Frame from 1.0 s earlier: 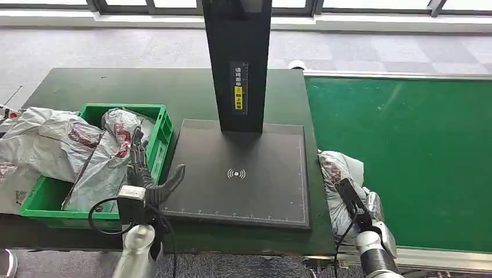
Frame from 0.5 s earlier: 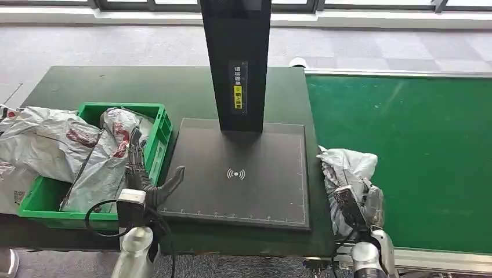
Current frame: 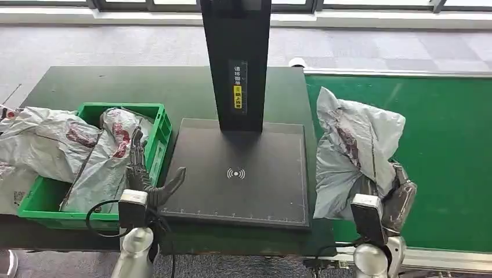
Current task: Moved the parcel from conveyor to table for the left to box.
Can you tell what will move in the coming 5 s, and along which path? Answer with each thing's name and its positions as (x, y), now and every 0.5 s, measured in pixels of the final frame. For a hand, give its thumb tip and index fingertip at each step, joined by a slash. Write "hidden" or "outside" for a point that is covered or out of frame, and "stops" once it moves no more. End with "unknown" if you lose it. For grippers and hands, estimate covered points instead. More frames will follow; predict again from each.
gray plastic mailer parcel: (355, 151) (313, 146) (271, 142) (254, 155) (232, 178) (227, 185) (228, 186) (228, 186) (230, 185) (232, 185) (234, 184)
left robot hand: (184, 168)/(138, 129) (184, 167)/(139, 129) (184, 165)/(139, 130) (184, 164)/(138, 130) (183, 163)/(137, 127) (183, 164)/(137, 128) (184, 168)/(139, 131) (190, 172)/(148, 131) (207, 176)/(177, 137) (227, 179)/(211, 145) (247, 183)/(244, 153)
right robot hand: (364, 177)/(388, 161) (323, 167)/(344, 149) (282, 157)/(300, 136) (268, 161)/(282, 142) (253, 175)/(260, 156) (248, 179)/(254, 147) (252, 171)/(280, 129) (279, 157)/(339, 116) (298, 152)/(377, 113) (314, 150)/(408, 113) (330, 147)/(440, 112)

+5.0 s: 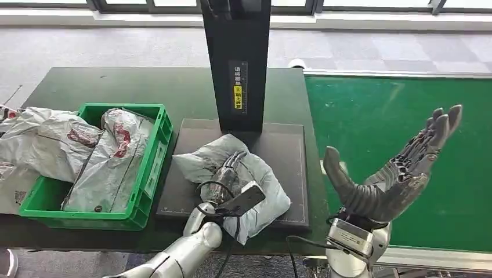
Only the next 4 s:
gray plastic mailer parcel: (234, 184) (238, 183) (238, 184) (218, 139) (162, 117) (109, 125) (82, 139) (80, 153) (79, 156)
left robot hand: (247, 183)/(244, 153) (249, 172)/(238, 164) (252, 170)/(243, 163) (215, 134)/(206, 116) (157, 116)/(138, 96) (102, 127)/(73, 115) (83, 141)/(45, 121) (100, 139)/(47, 98) (114, 139)/(74, 104)
right robot hand: (330, 147)/(440, 112) (335, 147)/(444, 114) (336, 147)/(444, 114) (340, 149)/(448, 118) (346, 152)/(458, 122) (349, 155)/(462, 125) (348, 156)/(461, 127) (346, 156)/(457, 127) (345, 156)/(454, 127)

